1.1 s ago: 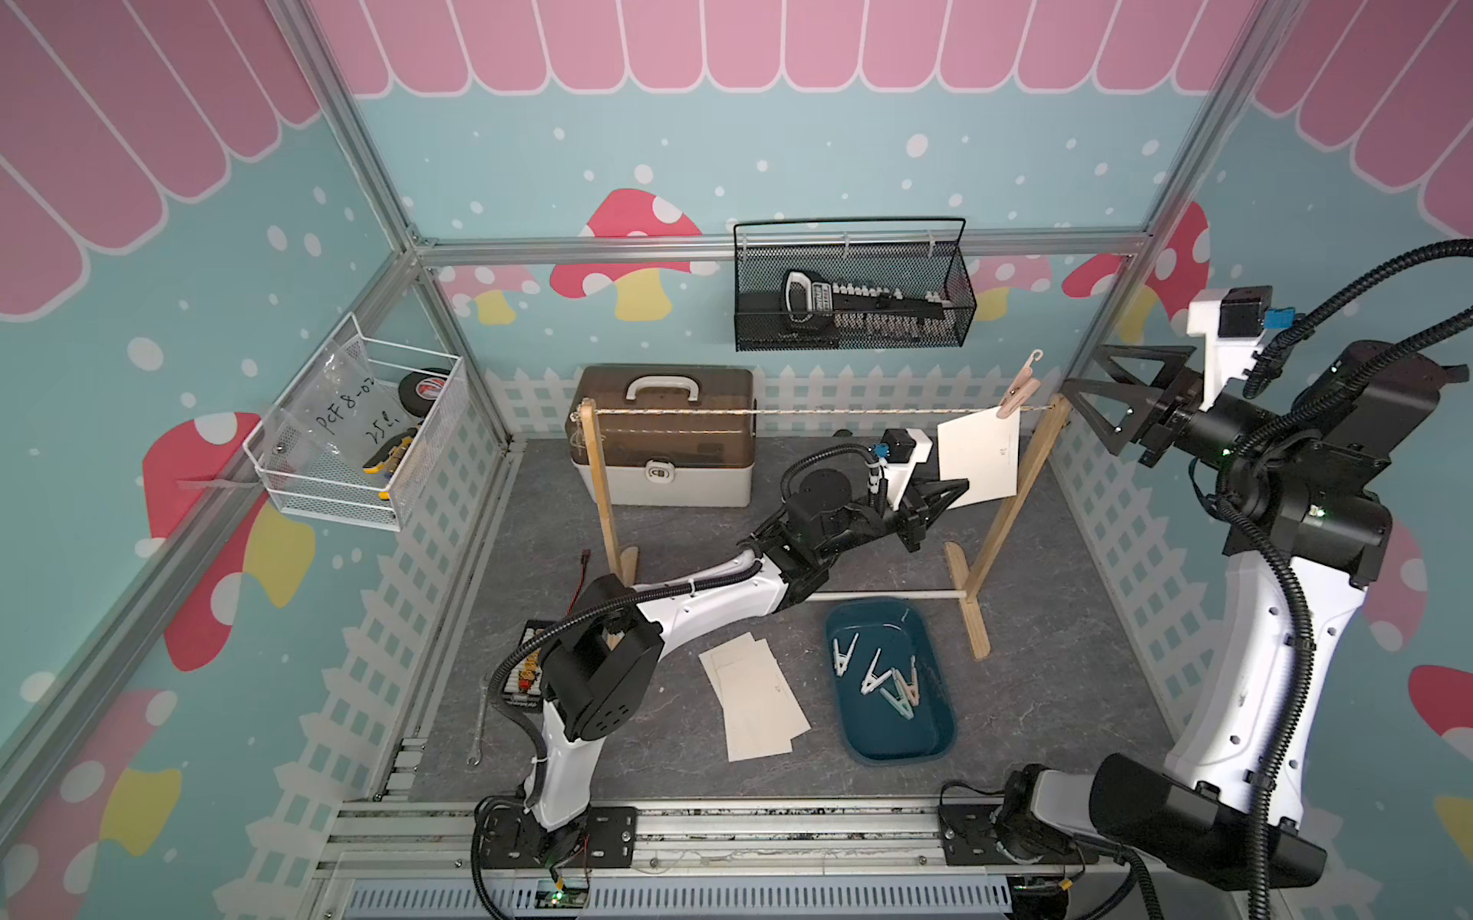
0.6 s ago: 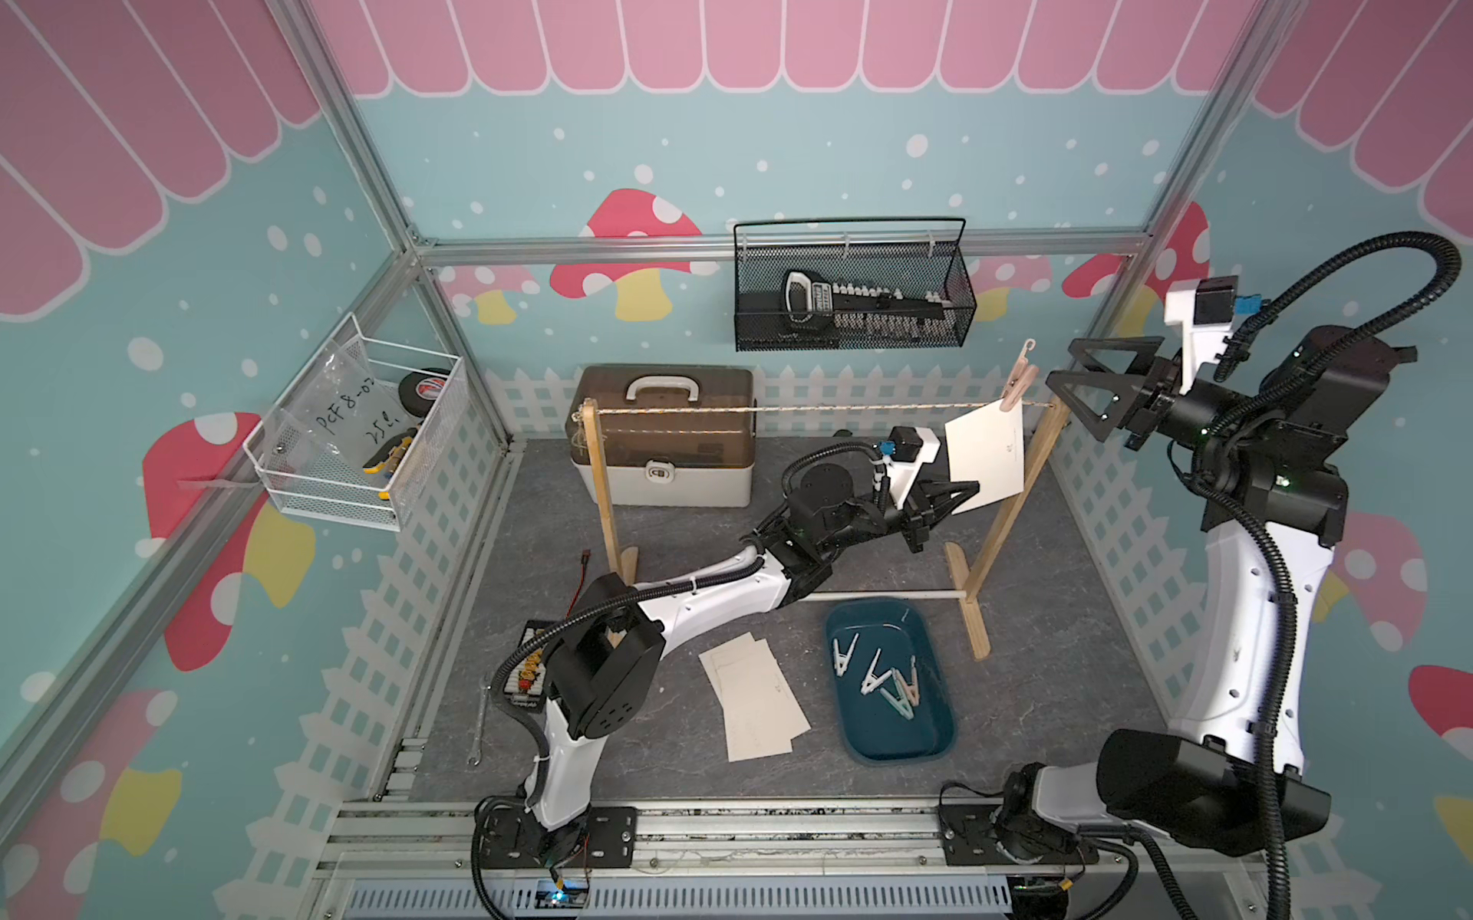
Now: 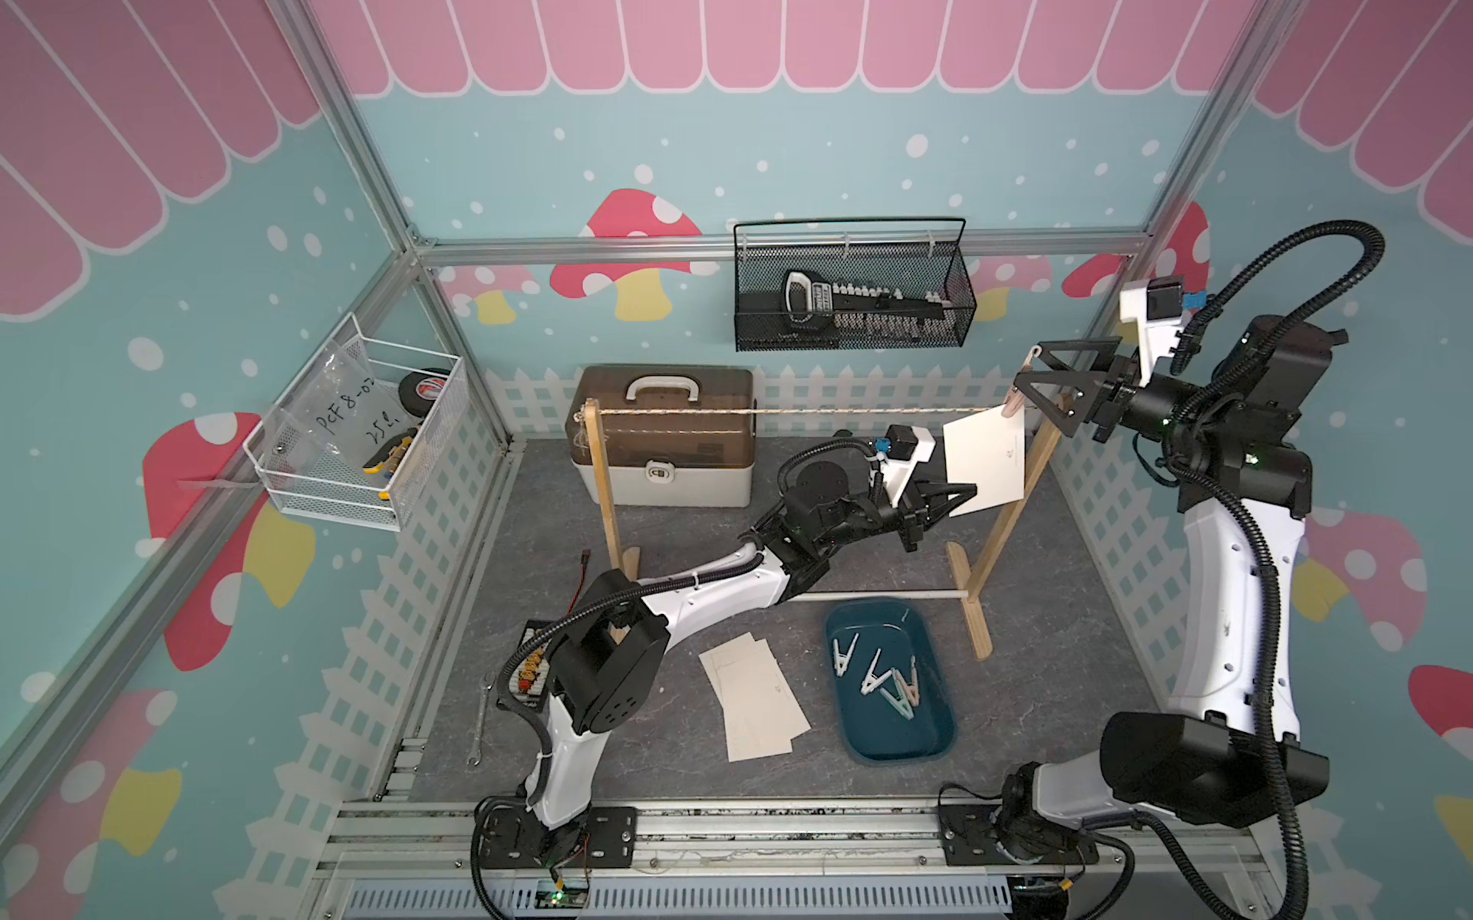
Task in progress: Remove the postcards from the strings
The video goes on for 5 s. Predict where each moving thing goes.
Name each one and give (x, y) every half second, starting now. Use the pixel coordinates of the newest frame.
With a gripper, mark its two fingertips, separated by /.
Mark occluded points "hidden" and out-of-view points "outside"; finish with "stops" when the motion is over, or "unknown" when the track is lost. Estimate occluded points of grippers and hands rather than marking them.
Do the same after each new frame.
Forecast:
cream postcard: (983, 458) (983, 458) (983, 458) (981, 455) (983, 450) (985, 449) (987, 451) (987, 449) (980, 451) (966, 463) (939, 488)
robot's left gripper: (975, 489)/(975, 489) (974, 487)/(974, 487) (971, 484)/(972, 485) (969, 478)/(969, 478) (971, 473)/(971, 473) (972, 471)/(972, 471) (974, 470)/(974, 470) (973, 471)/(973, 471) (965, 473)/(965, 473) (957, 489)/(957, 490) (931, 512)/(931, 512)

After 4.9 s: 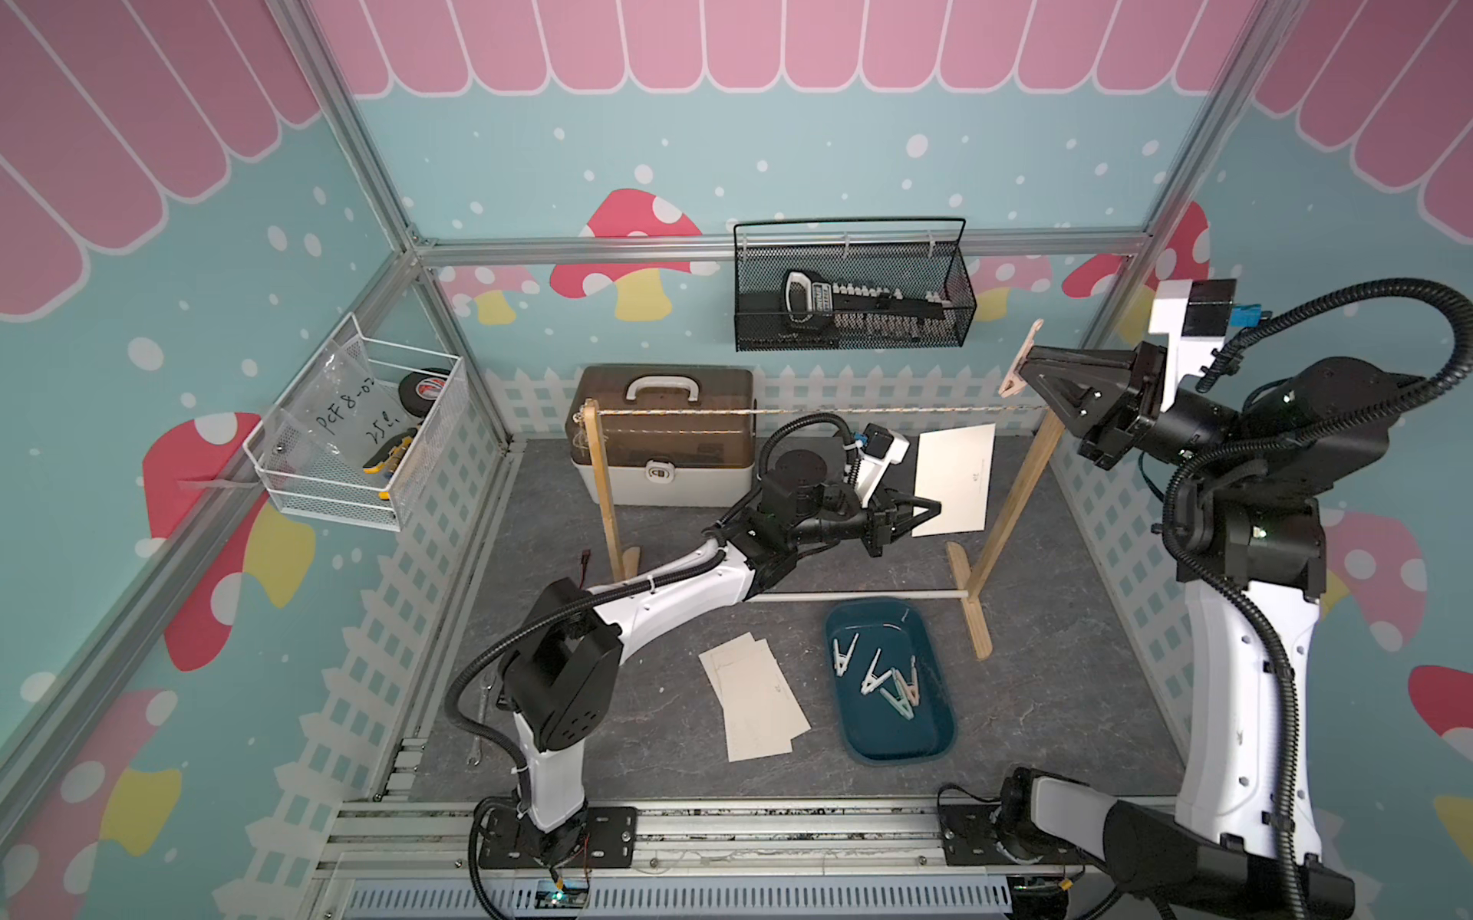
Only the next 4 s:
cream postcard: (953, 478) (852, 552) (757, 665) (769, 699) stops
pink clothespin: (1020, 361) (978, 490) (881, 632) (877, 646) (875, 651) (861, 657) stops
robot's left gripper: (939, 507)/(939, 508) (837, 578)/(837, 578) (753, 686)/(753, 686) (738, 718)/(752, 714) (687, 664)/(743, 662) (600, 590)/(666, 585) (524, 597)/(590, 575) (513, 601)/(573, 578) (538, 581)/(594, 565)
robot's right gripper: (1026, 364)/(1029, 358) (983, 488)/(985, 484) (879, 628)/(882, 627) (868, 643)/(872, 643) (867, 650)/(875, 650) (856, 633)/(895, 630) (930, 593)/(998, 594) (978, 588)/(1046, 597) (967, 576)/(1030, 581)

